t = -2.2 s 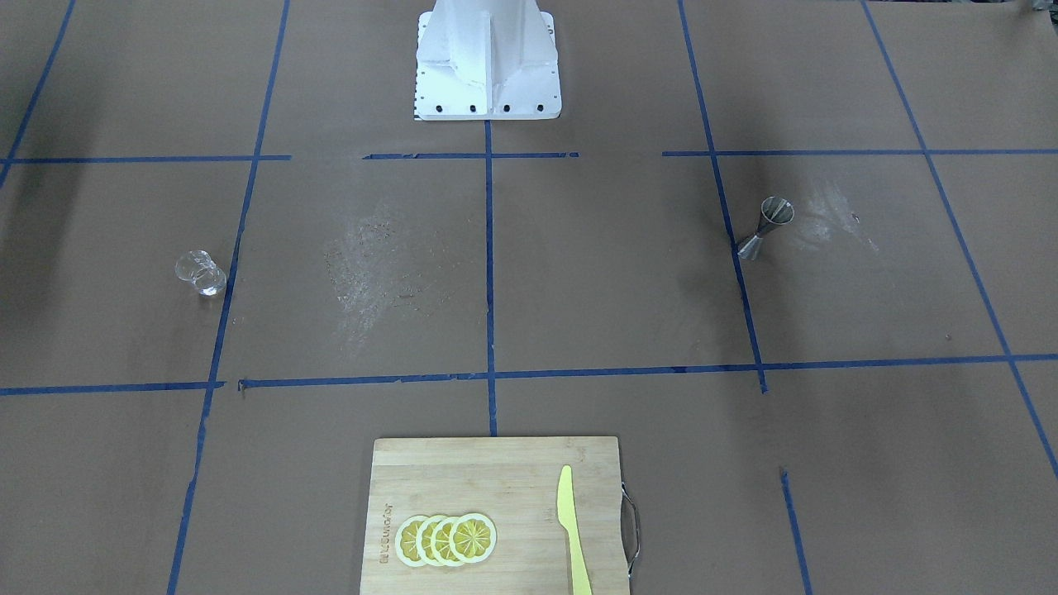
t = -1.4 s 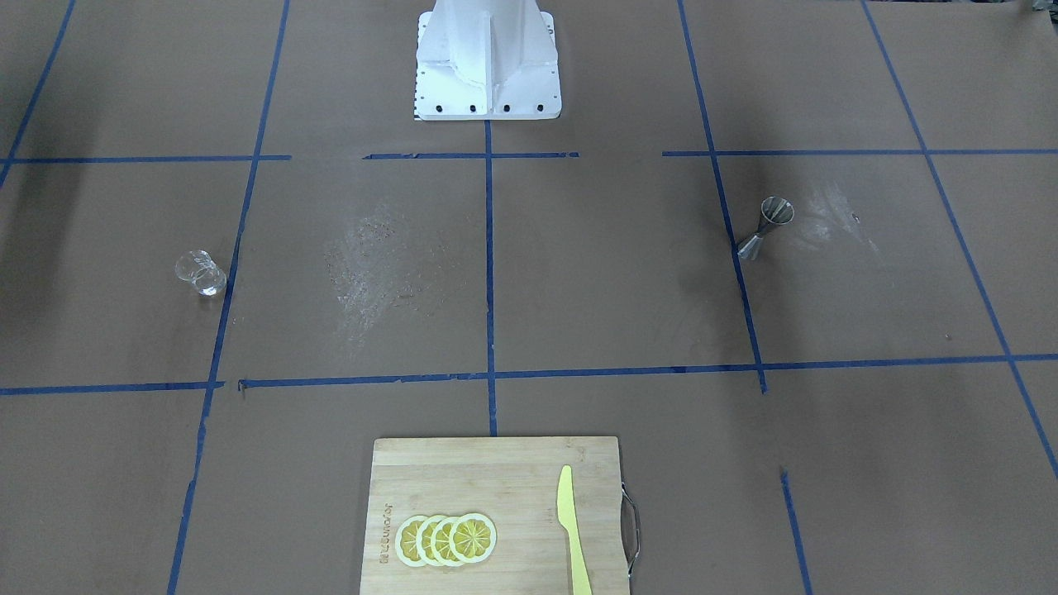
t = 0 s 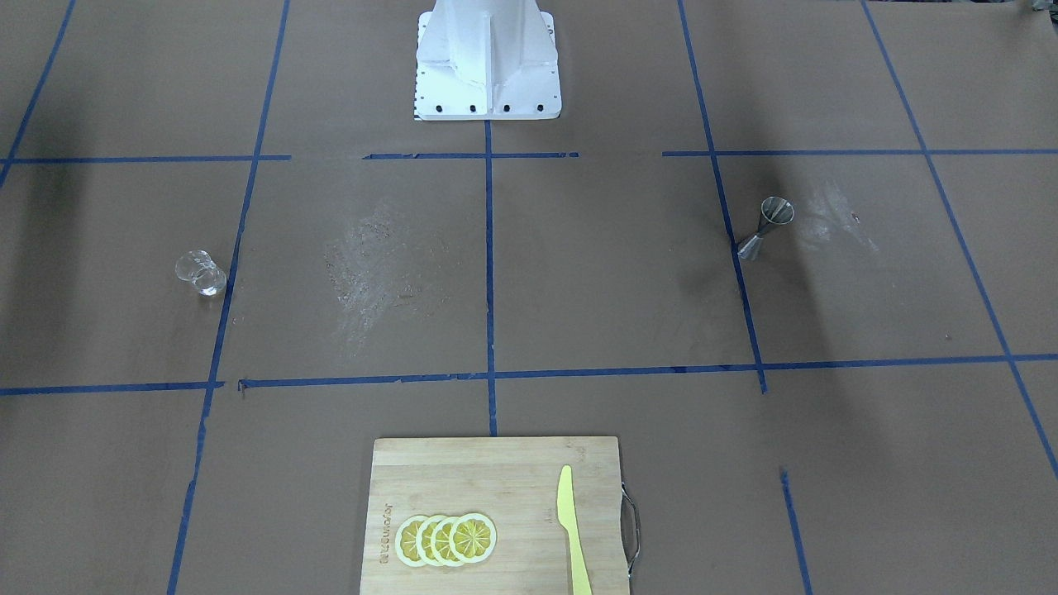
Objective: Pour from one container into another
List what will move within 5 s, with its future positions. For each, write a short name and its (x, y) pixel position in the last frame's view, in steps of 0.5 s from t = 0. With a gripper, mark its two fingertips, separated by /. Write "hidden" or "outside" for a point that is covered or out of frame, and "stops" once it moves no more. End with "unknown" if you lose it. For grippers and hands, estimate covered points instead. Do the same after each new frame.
robot's left gripper: outside outside outside (1002, 261)/(929, 229) (940, 231)/(873, 200) (905, 216)/(839, 191) (850, 207)/(790, 191) (812, 203)/(755, 190) (809, 209)/(752, 197) (796, 220)/(741, 210) (796, 224)/(741, 215)

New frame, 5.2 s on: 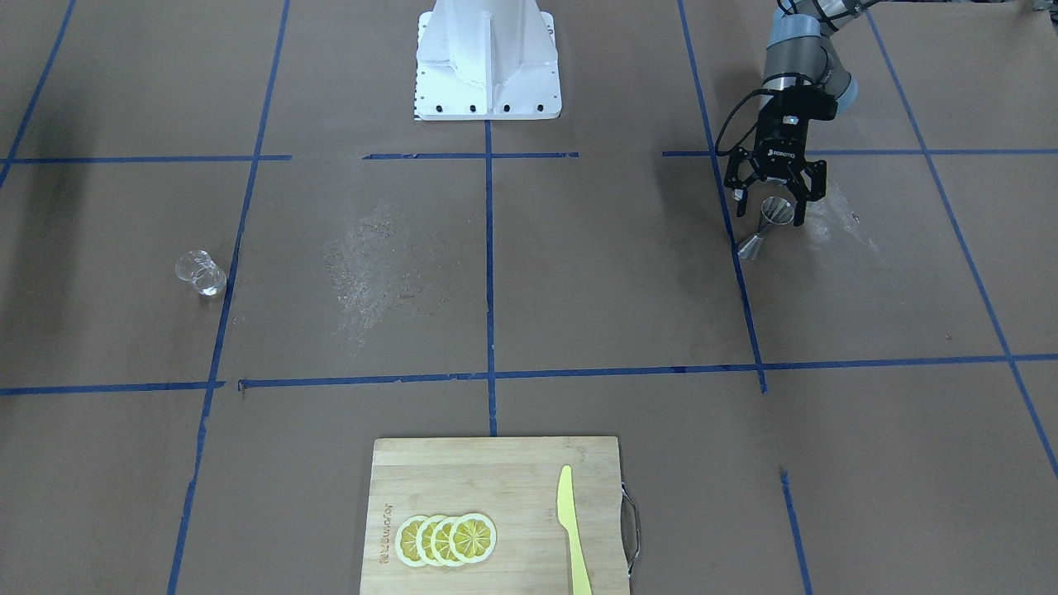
steel double-cone jigger: (765, 228) (765, 228) (765, 228) (765, 228) (765, 228) (766, 227) (770, 224) (765, 221) (752, 217) (709, 220) (624, 234)
robot's left gripper: (796, 226)/(742, 217) (790, 230)/(738, 221) (777, 234)/(731, 225) (774, 237)/(737, 230) (783, 242)/(745, 235) (781, 244)/(747, 237) (770, 244)/(758, 241) (770, 234)/(758, 231) (762, 226)/(749, 220) (713, 240)/(703, 230) (605, 261)/(599, 249)

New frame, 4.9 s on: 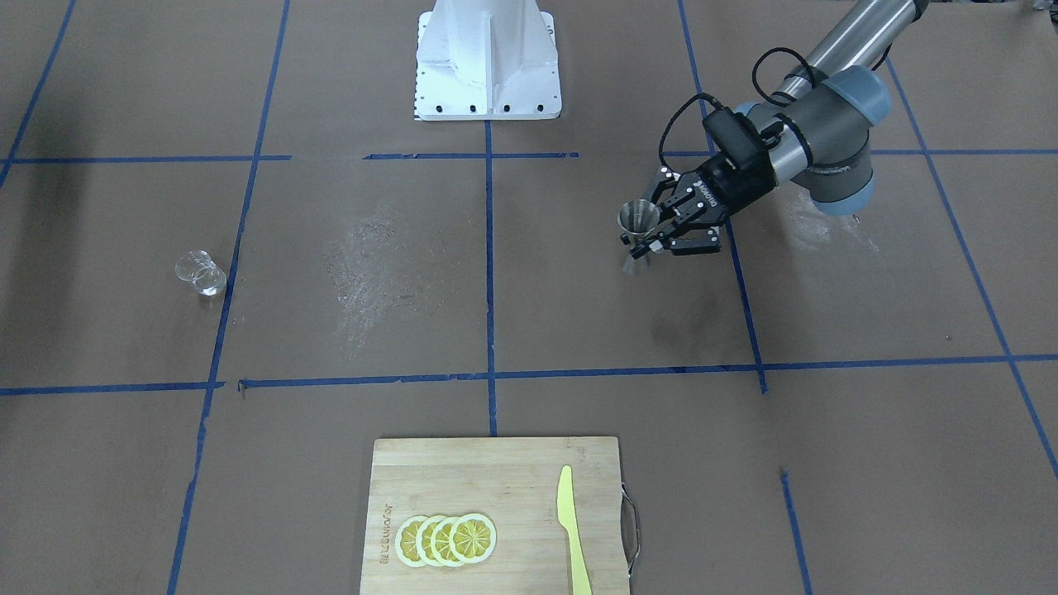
steel double-cone jigger: (635, 231) (590, 242) (544, 252) (499, 262) (501, 266) (505, 268) (508, 269) (511, 269) stops
robot's left gripper: (631, 255)/(624, 244) (537, 282)/(531, 269) (484, 279)/(480, 266) (488, 280)/(486, 268) (498, 286)/(496, 274) (500, 288)/(498, 275) (504, 289)/(501, 277) (506, 289)/(503, 277) (508, 289)/(505, 276) stops
robot's right gripper: outside outside outside outside outside (107, 200)/(37, 199) (192, 214)/(126, 206) (223, 224)/(161, 214) (232, 237)/(173, 227) (232, 248)/(172, 238) (232, 256)/(174, 245)

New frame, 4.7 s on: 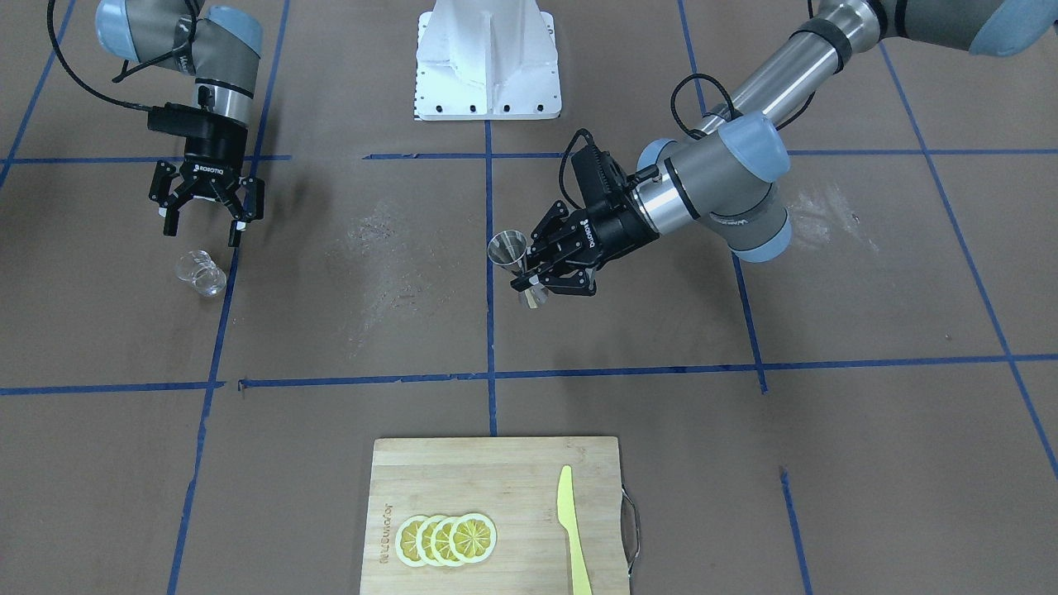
robot's right gripper: (232, 253)/(173, 242) (236, 258)/(178, 247) (241, 265)/(184, 254) (236, 269)/(179, 257) (218, 282)/(160, 267) (217, 286)/(163, 272) (219, 287)/(165, 273) (215, 289)/(165, 276) (213, 290)/(166, 277) (207, 291)/(175, 283) (215, 296)/(182, 289)

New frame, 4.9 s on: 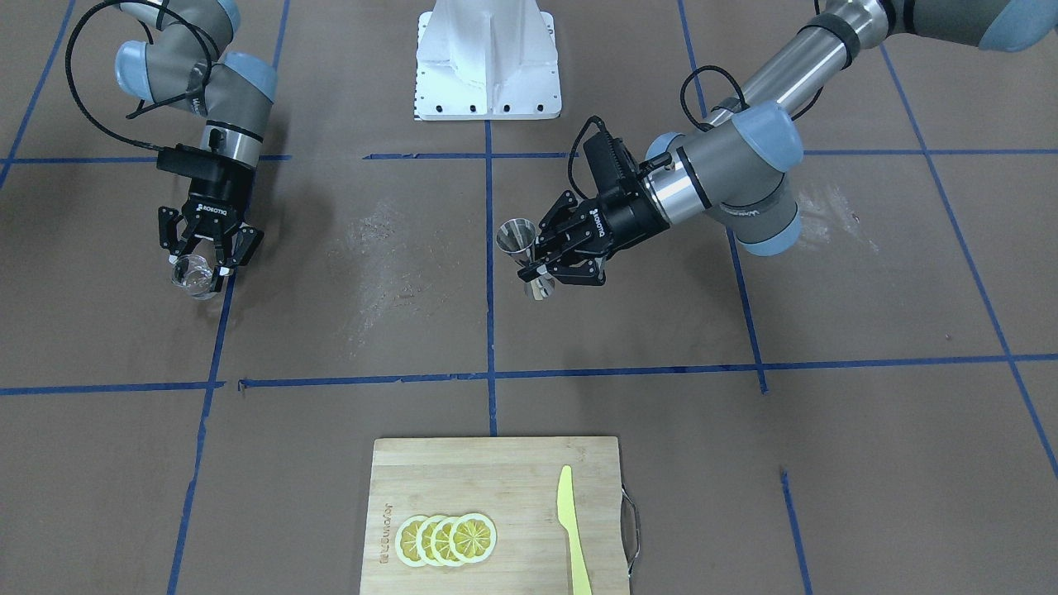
small clear glass cup: (197, 276) (209, 284) (220, 292) (279, 287) (327, 278) (361, 270) (367, 265) (379, 257) (406, 243) (433, 230) (455, 222)
robot's right gripper: (213, 295)/(181, 288) (223, 296)/(185, 294) (231, 309)/(190, 311) (294, 309)/(251, 315) (361, 294)/(317, 300) (385, 289)/(341, 294) (385, 287)/(340, 291) (401, 277)/(358, 281) (439, 257)/(397, 259) (467, 240)/(427, 240) (478, 247)/(442, 245)

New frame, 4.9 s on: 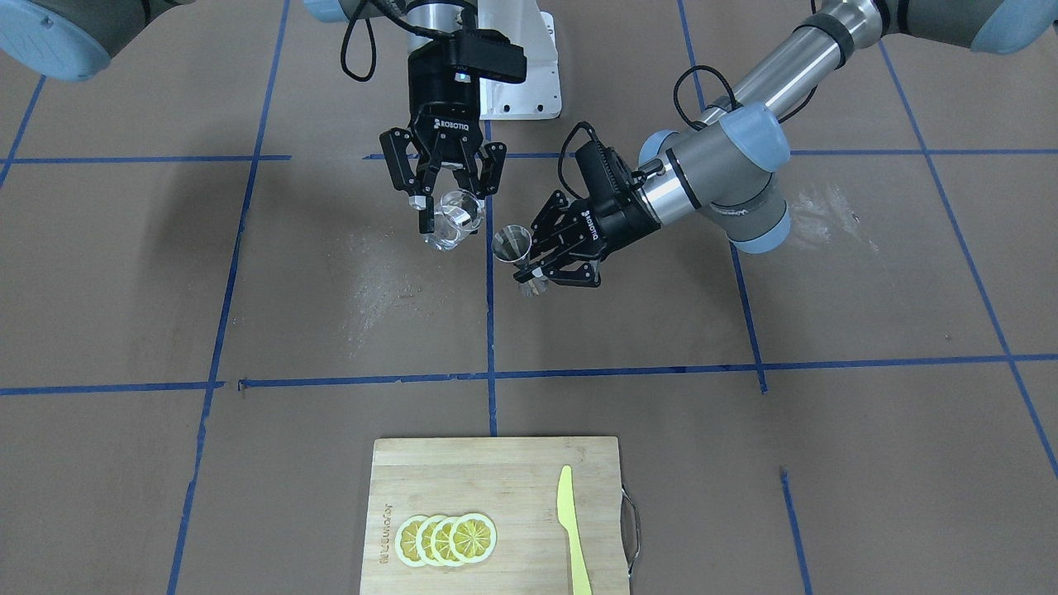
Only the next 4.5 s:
small clear glass cup: (453, 220) (461, 227) (469, 234) (473, 236) (473, 232) (473, 229) stops
robot's right gripper: (476, 245)/(439, 244) (484, 253)/(450, 251) (489, 260)/(456, 257) (481, 261)/(450, 256) (482, 254)/(457, 246) (479, 252)/(459, 243) stops

